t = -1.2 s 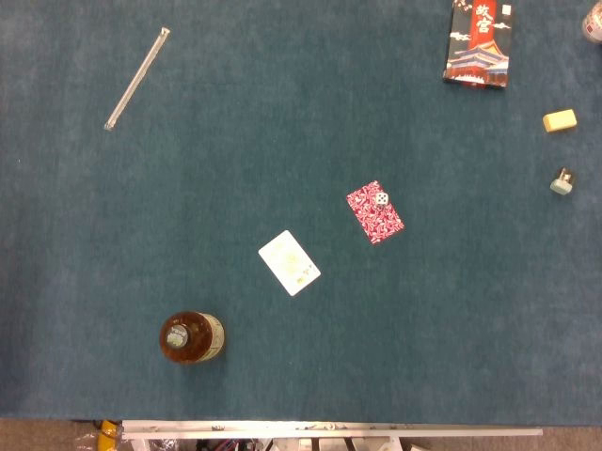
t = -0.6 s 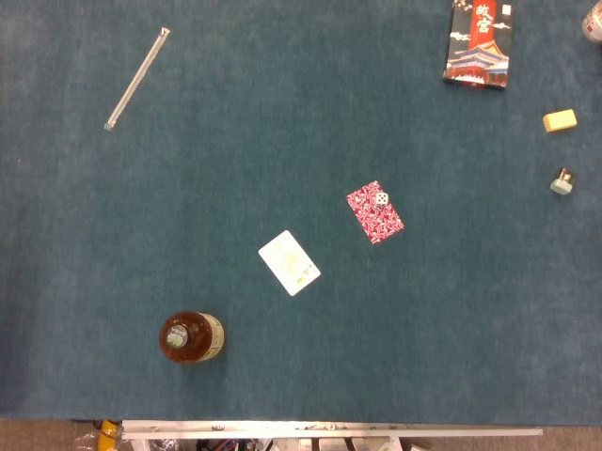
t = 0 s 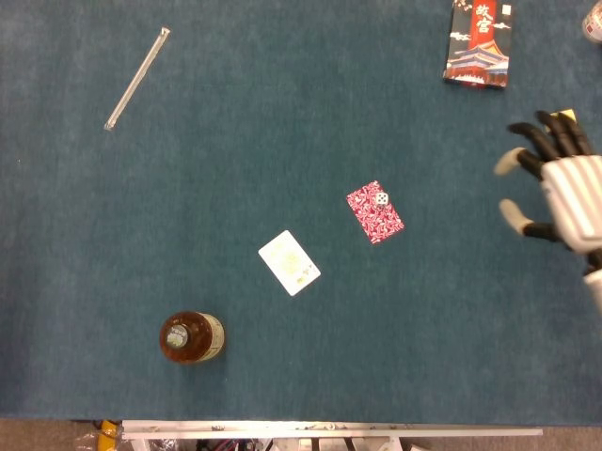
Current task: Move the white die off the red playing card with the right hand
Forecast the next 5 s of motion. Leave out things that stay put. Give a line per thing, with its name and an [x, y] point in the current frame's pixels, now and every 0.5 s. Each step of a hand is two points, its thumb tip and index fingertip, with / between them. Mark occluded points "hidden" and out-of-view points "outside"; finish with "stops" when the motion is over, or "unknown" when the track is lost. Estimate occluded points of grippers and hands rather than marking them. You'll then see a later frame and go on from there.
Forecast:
white die: [381, 199] [381, 199] [381, 199] [381, 199] [380, 200] [383, 194] [404, 190] [380, 171] [401, 206] [410, 220] [410, 221]
five-fingered robot hand: [502, 202]/[497, 172] [437, 208]/[430, 177] [406, 210]/[400, 185] [387, 211]/[381, 192] [384, 208]/[380, 193] [385, 200]/[383, 187] [406, 198]/[404, 184] [406, 174]/[399, 120] [435, 163]/[431, 88] [493, 176]/[490, 104] [580, 187]/[582, 113]

